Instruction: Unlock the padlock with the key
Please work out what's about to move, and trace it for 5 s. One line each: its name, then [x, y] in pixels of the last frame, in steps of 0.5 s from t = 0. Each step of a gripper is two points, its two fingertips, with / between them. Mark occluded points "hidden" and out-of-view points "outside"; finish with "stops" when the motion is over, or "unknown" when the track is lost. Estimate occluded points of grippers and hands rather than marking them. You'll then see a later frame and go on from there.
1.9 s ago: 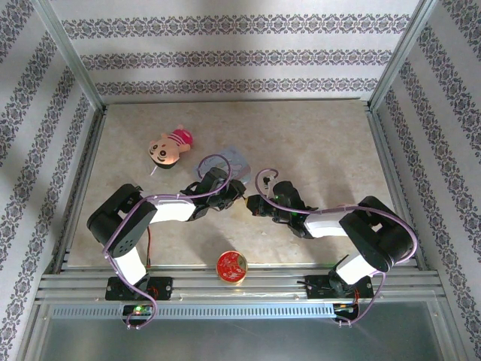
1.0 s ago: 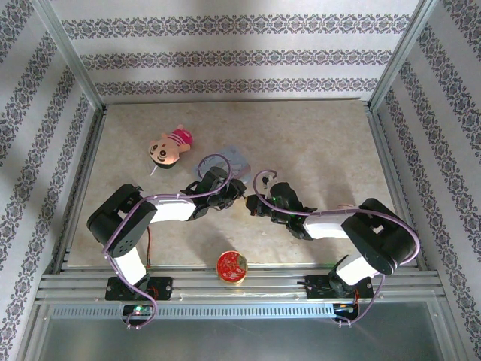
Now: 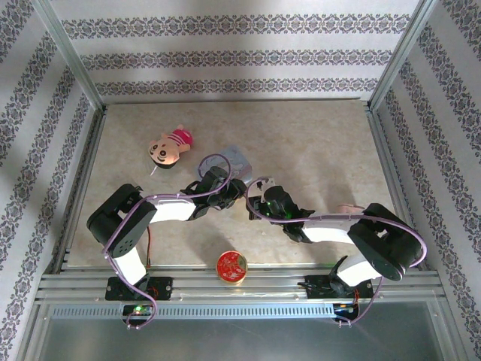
robot's right gripper: [248, 199]/[248, 199] [248, 198]/[248, 198] [249, 198]/[249, 198] [249, 197]/[249, 197] [250, 197]/[250, 197] [251, 196]/[251, 196] [249, 195]/[249, 195] [249, 195]/[249, 195] [248, 192]/[248, 192] [250, 189]/[252, 189] [254, 185]/[258, 185]

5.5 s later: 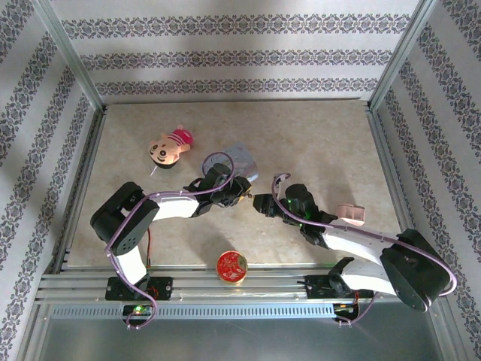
translucent blue plastic box: [230, 165] [230, 166] [230, 166] [230, 167] [229, 166] [227, 165] [226, 165] [225, 164] [224, 164] [222, 163] [220, 161]
small brass padlock: [246, 191] [246, 191] [246, 191] [246, 191] [245, 190] [243, 189] [241, 188] [240, 187] [238, 186] stops
small metal key: [250, 196] [250, 196] [250, 196] [250, 196] [249, 195] [247, 193] [246, 192] [244, 191] stops
robot's left gripper: [245, 193]/[249, 188] [246, 193]/[249, 188] [245, 193]/[249, 189] [244, 194]/[250, 188] [241, 200]/[251, 188] [233, 198]/[242, 190] [232, 195]/[241, 186] [230, 191]/[240, 180] [233, 189]/[238, 183] [230, 190]/[238, 180] [231, 184]/[234, 176]
robot's right gripper: [254, 197]/[260, 197] [252, 198]/[257, 199] [249, 196]/[249, 196] [247, 195]/[247, 195] [247, 195]/[247, 195] [244, 192]/[244, 192] [244, 190]/[244, 190] stops

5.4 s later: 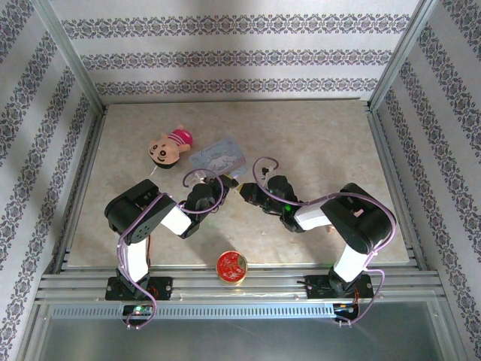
translucent blue plastic box: [219, 160] [223, 163] [225, 164] [226, 165] [230, 165] [235, 167] stops
robot's left gripper: [229, 181]/[230, 178] [228, 186]/[229, 184] [230, 186]/[230, 185] [231, 187]/[232, 186] [233, 188]/[234, 187] [235, 190]/[236, 189] [236, 191]/[236, 190] [236, 191]/[237, 190] [236, 190]/[236, 189] [235, 193]/[238, 188] [232, 202]/[242, 184]
robot's right gripper: [240, 188]/[240, 188] [238, 192]/[239, 193] [239, 194]/[239, 194] [238, 193]/[241, 194] [247, 200]/[252, 200] [241, 203]/[248, 200] [239, 202]/[245, 198] [242, 201]/[243, 200] stops

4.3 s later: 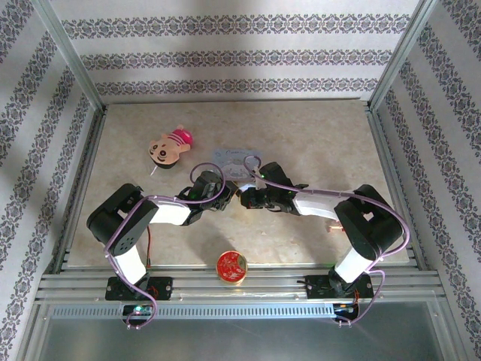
small brass padlock: [236, 190] [238, 189] [240, 188] [240, 187] [237, 188] [234, 188] [236, 187] [241, 185] [242, 184] stops
robot's left gripper: [236, 190]/[237, 189] [234, 198]/[239, 189] [224, 202]/[238, 184] [210, 179]/[231, 166] [207, 170]/[230, 160] [205, 164]/[229, 157] [203, 169]/[225, 162] [203, 169]/[225, 162] [202, 172]/[224, 164] [201, 178]/[221, 169] [202, 178]/[221, 169]
robot's right gripper: [241, 199]/[241, 199] [242, 200]/[242, 200] [243, 197]/[243, 197] [243, 194]/[244, 194] [243, 195]/[247, 196] [234, 189]/[245, 191] [234, 189]/[245, 190] [239, 191]/[244, 191] stops

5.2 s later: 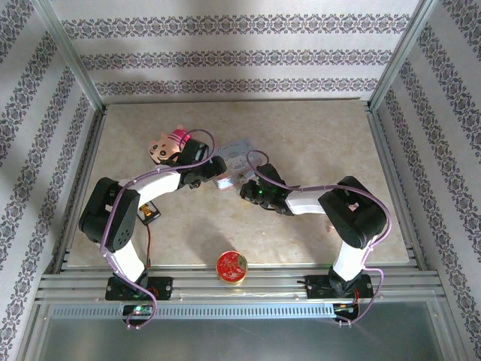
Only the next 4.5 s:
robot's left gripper: [202, 178]/[221, 168] [201, 180]/[222, 169] [200, 179]/[221, 169] [200, 179]/[221, 169] [202, 178]/[219, 169] [203, 177]/[219, 169] [203, 177]/[218, 169] [203, 176]/[218, 168] [198, 180]/[218, 170] [209, 184]/[232, 179]

